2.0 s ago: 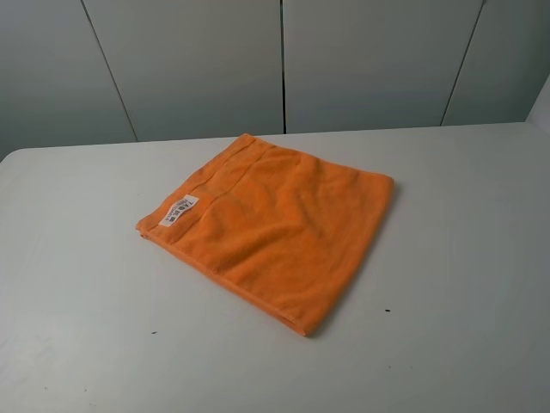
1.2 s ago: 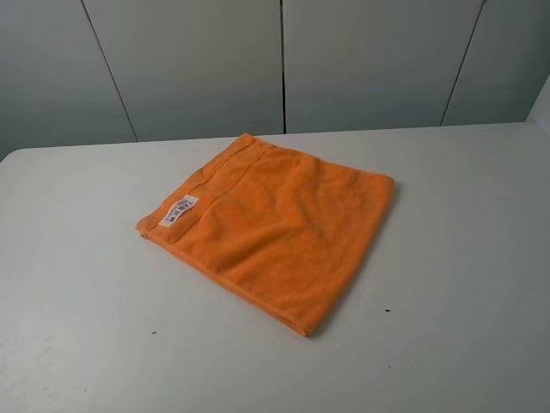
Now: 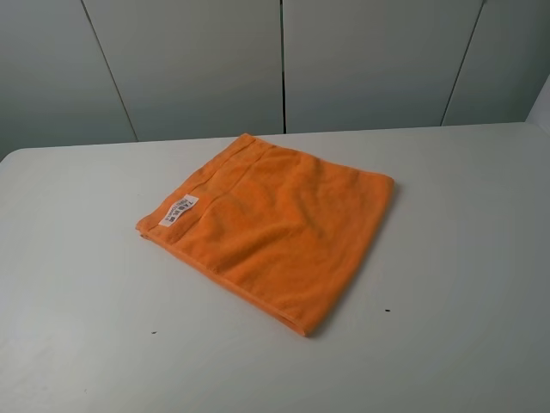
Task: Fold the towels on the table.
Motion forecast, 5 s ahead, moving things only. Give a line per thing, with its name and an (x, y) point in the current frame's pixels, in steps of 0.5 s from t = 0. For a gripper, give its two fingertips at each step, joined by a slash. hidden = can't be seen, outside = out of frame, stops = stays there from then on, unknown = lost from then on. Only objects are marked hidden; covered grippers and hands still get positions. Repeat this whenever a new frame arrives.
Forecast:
left gripper: outside outside (111, 174)/(113, 170) (130, 213)/(138, 204) (129, 235)/(155, 206) (130, 238)/(165, 199) (132, 242)/(166, 206) (138, 246)/(169, 213) stops
right gripper: outside outside (375, 214)/(370, 202) (308, 285)/(305, 274) (286, 338)/(298, 312) (280, 346)/(310, 301) (277, 339)/(311, 292) (288, 346)/(317, 301) (289, 348)/(317, 304) (285, 346)/(314, 302) (285, 347)/(313, 304)

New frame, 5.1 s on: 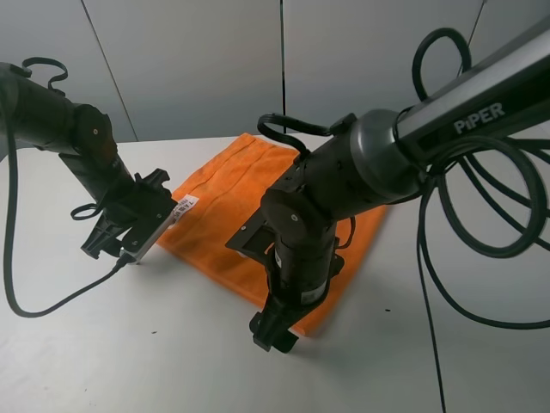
orange towel: (271, 225) (273, 227) (274, 227) (276, 220) (278, 209) (281, 199) (284, 193) (292, 182) (306, 169) (308, 174) (308, 177)
left gripper: (142, 248)/(171, 216) (147, 247)/(166, 224) (149, 240)/(157, 231) (151, 234)/(155, 230) (156, 226)/(159, 222) (163, 215)/(165, 210) (176, 187)/(179, 182) (195, 162)/(197, 157) (216, 145)/(220, 140) (224, 151)/(227, 146) (226, 156)/(229, 151)
right gripper: (285, 348)/(313, 305) (305, 320)/(311, 312) (310, 315)/(313, 311) (325, 291)/(327, 287) (346, 255)/(347, 250) (364, 220)/(364, 214) (369, 190)/(369, 185) (377, 162)/(378, 157) (389, 141)/(389, 136) (389, 152)/(388, 147) (386, 162)/(385, 157)

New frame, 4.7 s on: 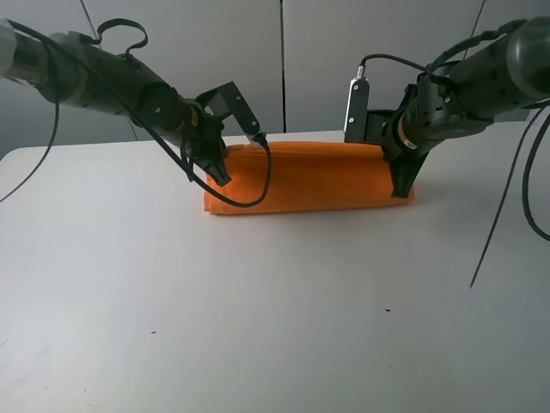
left gripper: (224, 156)/(228, 151) (226, 156)/(230, 151) (222, 169)/(226, 155) (217, 170)/(226, 153) (203, 175)/(215, 160) (204, 176)/(211, 155) (206, 195)/(213, 174) (207, 197)/(214, 175) stops
right gripper: (386, 157)/(385, 152) (386, 165)/(385, 159) (396, 177)/(391, 154) (395, 172)/(386, 150) (384, 180)/(367, 157) (375, 186)/(366, 160) (363, 184)/(358, 156) (365, 170)/(374, 151) (368, 156)/(390, 147) (369, 149)/(402, 147) (362, 167)/(403, 169)

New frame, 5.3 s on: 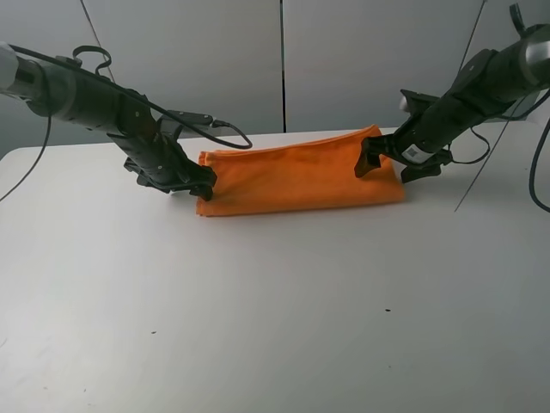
orange towel: (302, 176) (302, 176) (302, 176) (297, 176) (289, 178) (266, 175) (258, 177) (252, 179) (249, 181) stops
left gripper: (207, 200)/(215, 178) (207, 200)/(215, 178) (207, 200)/(215, 178) (207, 200)/(215, 178) (206, 201)/(214, 179) (206, 201)/(214, 179) (206, 201)/(214, 179) (206, 201)/(214, 179) (199, 197)/(209, 174) (153, 151)/(180, 139) (104, 101)/(149, 103)
right gripper: (357, 176)/(403, 181) (339, 173)/(397, 176) (347, 174)/(378, 169) (355, 175)/(361, 174) (334, 162)/(339, 161) (289, 151)/(294, 151) (271, 154)/(276, 154) (254, 157)/(259, 157) (251, 159)/(256, 160) (224, 154)/(247, 167) (195, 148)/(237, 175)

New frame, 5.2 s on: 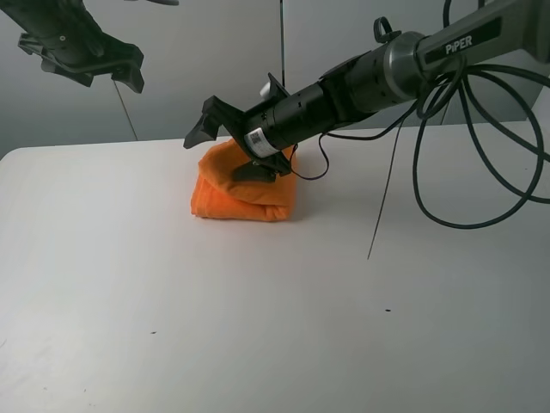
left gripper: (88, 85)/(139, 91) (66, 86)/(121, 90) (44, 86)/(103, 90) (22, 87)/(85, 89) outside outside outside outside outside outside outside
right gripper: (186, 146)/(234, 177) (201, 138)/(253, 163) (216, 129)/(272, 148) (231, 120)/(291, 133) outside outside outside outside outside outside outside

